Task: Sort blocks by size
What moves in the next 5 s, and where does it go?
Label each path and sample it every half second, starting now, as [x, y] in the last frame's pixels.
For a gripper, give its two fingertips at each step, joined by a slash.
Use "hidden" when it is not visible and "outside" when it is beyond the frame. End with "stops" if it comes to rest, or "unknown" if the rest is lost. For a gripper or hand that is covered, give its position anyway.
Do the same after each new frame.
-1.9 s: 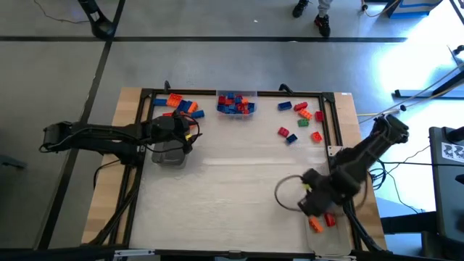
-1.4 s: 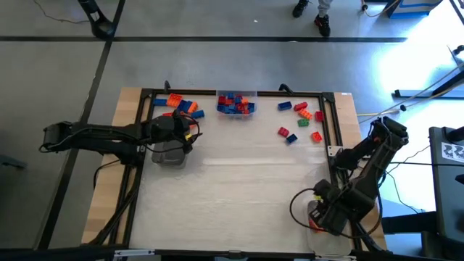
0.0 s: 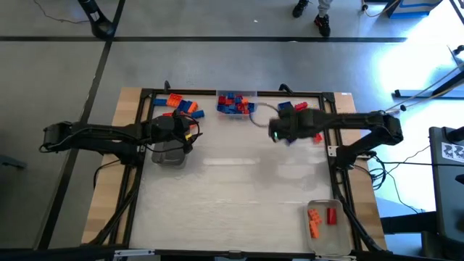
robot's right gripper: [281, 126]/[295, 120] [272, 105]/[285, 101] [274, 104]/[285, 102] [273, 108]/[284, 105] [268, 118]/[279, 113] [260, 131]/[270, 124] [256, 139]/[263, 130] [258, 136]/[261, 124] [265, 141]/[262, 129] [264, 141]/[263, 136] [266, 151]/[267, 145]

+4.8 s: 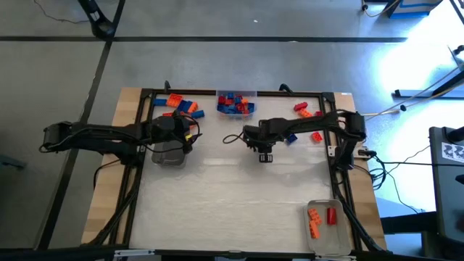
robot's right gripper: [263, 146]/[263, 141] [276, 164]/[278, 158] [296, 201]/[300, 196] [317, 218]/[324, 213] [317, 206]/[330, 200] [288, 163]/[300, 157] [285, 124]/[296, 119] [289, 108]/[301, 105] [280, 111]/[291, 109] [289, 108]/[293, 107] [296, 103]/[306, 102]

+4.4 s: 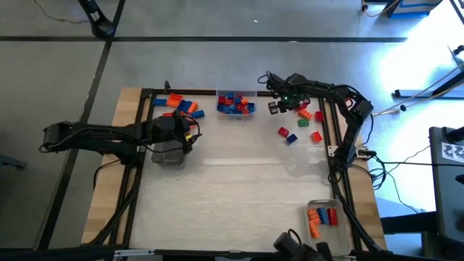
long red block: [300, 107] [300, 107] [300, 107] [294, 109] [288, 110] [289, 110] [289, 110] [292, 113] stops
robot's right gripper: [287, 110]/[291, 109] [296, 104]/[305, 103] [291, 107]/[302, 106] [284, 112]/[294, 109] [268, 118]/[277, 113] [286, 113]/[289, 103] [284, 116]/[287, 106] [284, 112]/[285, 111] [285, 111]/[286, 110] [288, 117]/[300, 109] [289, 118]/[301, 109]

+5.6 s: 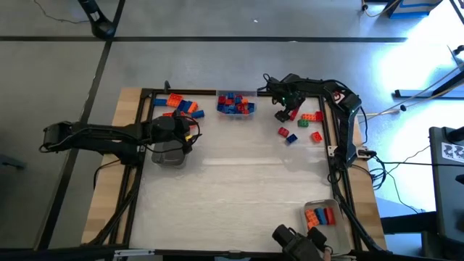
long red block: [294, 114] [298, 129] [298, 130] [299, 130] [301, 131] hidden hidden hidden hidden hidden hidden
small blue block: [291, 139] [291, 139] [292, 139] [293, 138] [295, 151] stops
robot's right gripper: [290, 118]/[299, 107] [292, 117]/[298, 109] [293, 115]/[300, 108] [291, 129]/[300, 124] [294, 129]/[304, 127] [296, 133]/[305, 134] [296, 127]/[305, 128] [302, 127]/[305, 127] [300, 145]/[304, 143] [317, 192]/[321, 190] [326, 219]/[331, 218]

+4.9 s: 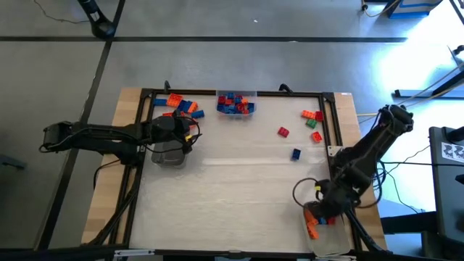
robot's right gripper: [326, 218]/[330, 217] [323, 219]/[333, 217] [288, 160]/[297, 157] [282, 117]/[294, 114] [279, 112]/[290, 112] [294, 106]/[305, 104] [306, 111]/[317, 109] [306, 112]/[317, 110] [295, 109]/[305, 105] [304, 111]/[314, 108] [300, 111]/[310, 108]

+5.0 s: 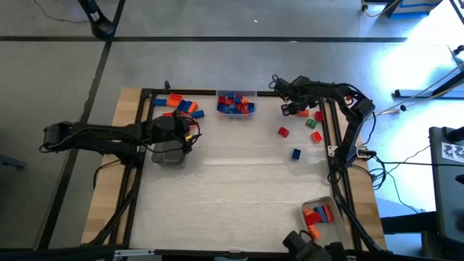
long orange block: [302, 112] [295, 114] [282, 119] hidden hidden [268, 125] [265, 125] hidden hidden hidden hidden
robot's right gripper: [300, 111]/[310, 108] [294, 113]/[304, 109] [272, 123]/[282, 118] [278, 126]/[283, 116] [279, 131]/[281, 121] [269, 130]/[271, 120] [267, 129]/[268, 119] [267, 126]/[265, 116] [263, 129]/[261, 119] [264, 133]/[264, 128] [274, 146]/[276, 141]

